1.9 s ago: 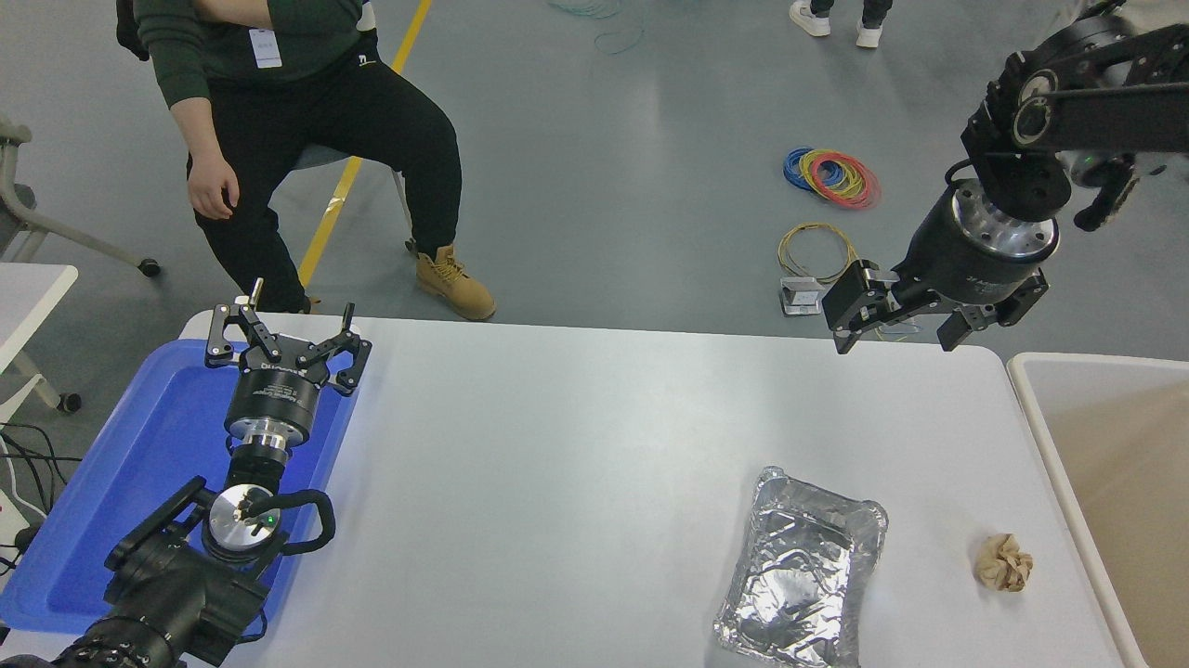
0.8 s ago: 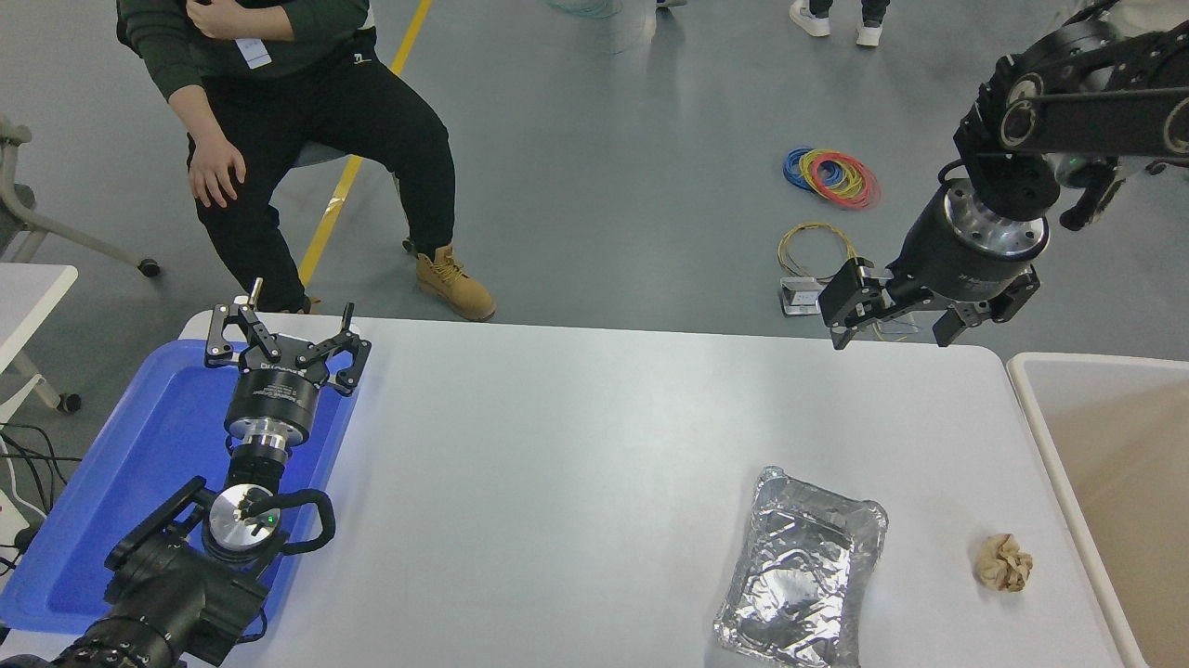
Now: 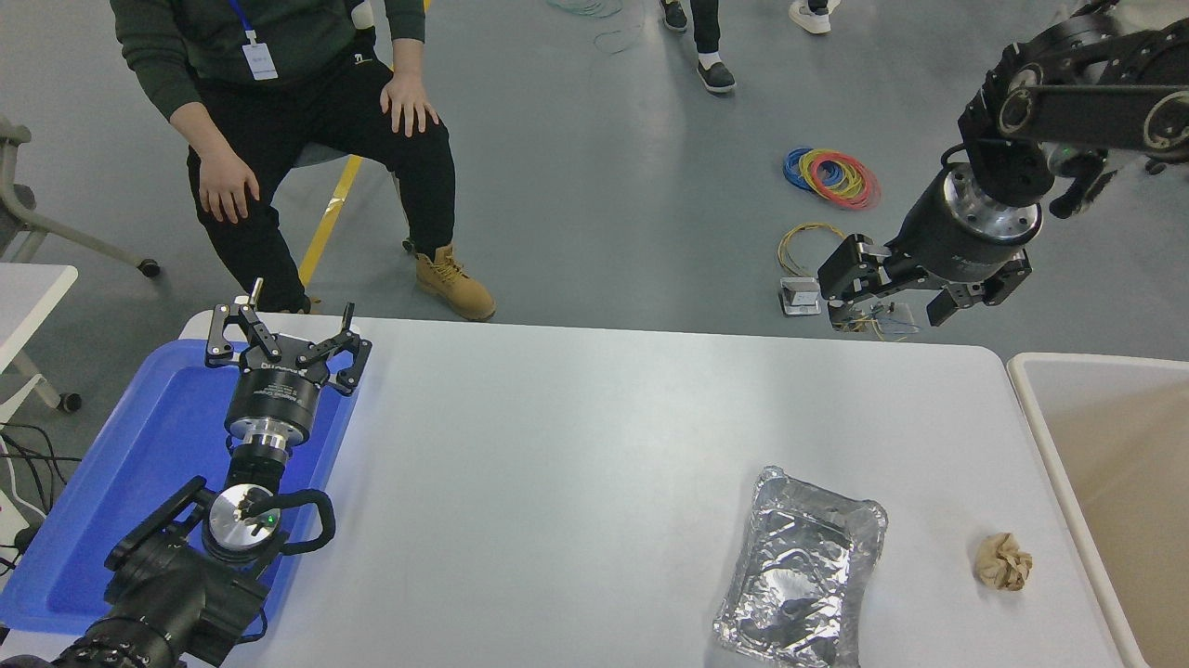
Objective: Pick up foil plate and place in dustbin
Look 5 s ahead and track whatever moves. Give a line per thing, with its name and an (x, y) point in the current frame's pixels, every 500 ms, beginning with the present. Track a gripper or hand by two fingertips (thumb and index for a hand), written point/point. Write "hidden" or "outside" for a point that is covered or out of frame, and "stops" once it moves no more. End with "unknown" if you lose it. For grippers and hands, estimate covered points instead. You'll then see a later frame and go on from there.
foil plate: (801, 570) (801, 570) (801, 570) (801, 570) (801, 570) (801, 570) (806, 573) (827, 586) (845, 503) (858, 406) (881, 322)
seated person's left hand: (256, 197)/(245, 217) (309, 197)/(309, 213) (330, 196)/(334, 212) stops
crouching person's left hand: outside outside outside (1013, 74)/(998, 82) (927, 241)/(914, 247) (872, 265)/(857, 256) (869, 296)/(858, 301) (873, 299)/(860, 301) (875, 299)/(862, 304) (870, 275)/(857, 281) outside
crouching person's right hand: outside outside outside (1033, 72)/(1018, 100) (964, 295)/(959, 312) outside outside (858, 308)/(851, 323) (849, 319)/(840, 327) outside outside
robot's right gripper: (841, 309)/(933, 315) (895, 312)/(990, 323) (908, 457)/(1000, 474) (878, 516)/(962, 539) (839, 561)/(918, 589) (826, 597)/(884, 618) (859, 600)/(866, 602) (875, 595)/(875, 595) (889, 500)/(889, 500) (901, 389)/(901, 389) (936, 304)/(936, 304)

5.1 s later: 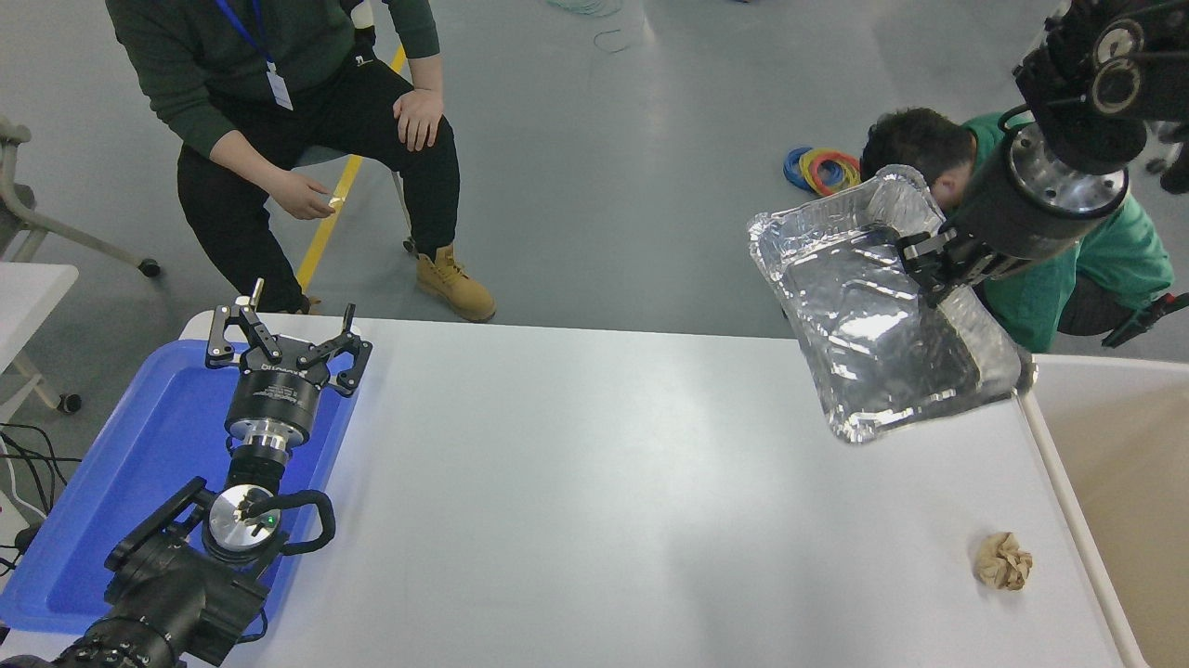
foil plate: (886, 306) (894, 279) (963, 226) (1102, 252) (1170, 330) (1172, 449) (1165, 484) (1154, 513) hidden hidden hidden
crouching person's right hand: outside outside (832, 289)/(823, 302) (839, 301)/(829, 313) (840, 306)/(830, 317) (842, 308)/(832, 317) (853, 312)/(845, 321) (844, 310)/(835, 321) (845, 313)/(836, 323) (893, 322)/(885, 330) (914, 326)/(905, 334)
robot's right gripper: (938, 283)/(938, 283) (942, 260)/(942, 260) (1038, 219)/(1038, 219) outside outside outside outside outside outside (1122, 256)/outside (945, 235)/(1027, 258)

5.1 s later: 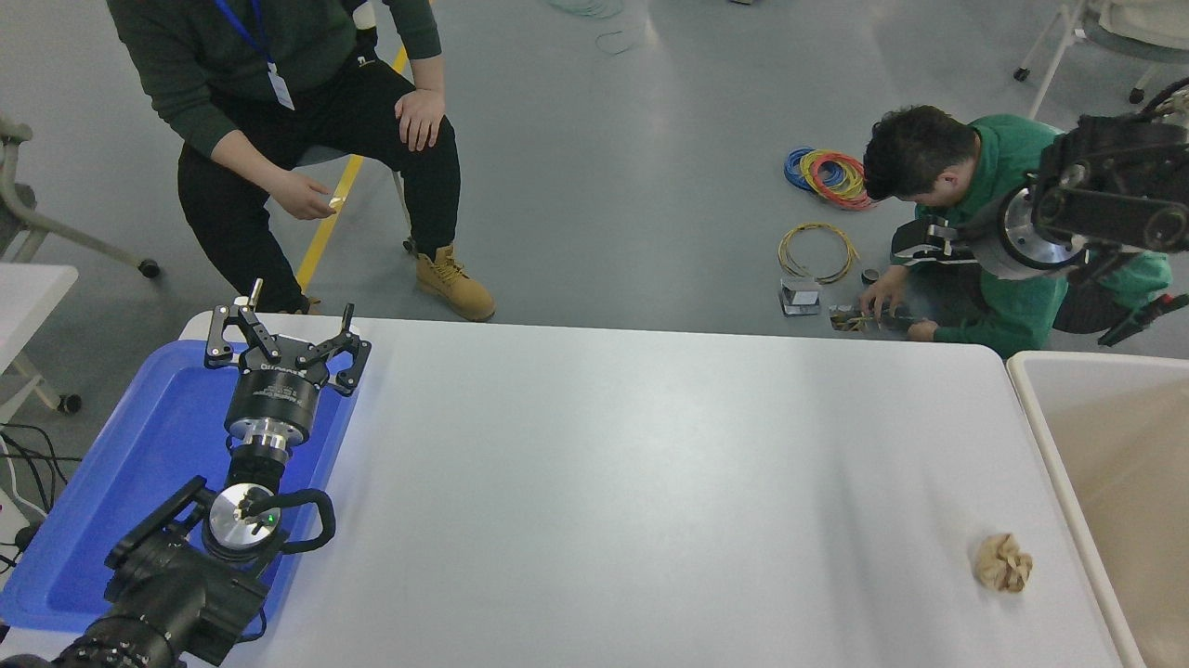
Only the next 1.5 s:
crouching person's left hand: (877, 306)/(864, 310) (868, 297)/(857, 297) (854, 284)/(842, 283) (851, 284)/(838, 284)
crouching person's right hand: (916, 327)/(907, 334) (862, 315)/(853, 325) (839, 310)/(830, 321) (838, 310)/(829, 321)
robot's right gripper: (920, 250)/(1005, 266) (884, 308)/(978, 305) (878, 334)/(975, 327) (908, 345)/(1008, 345)

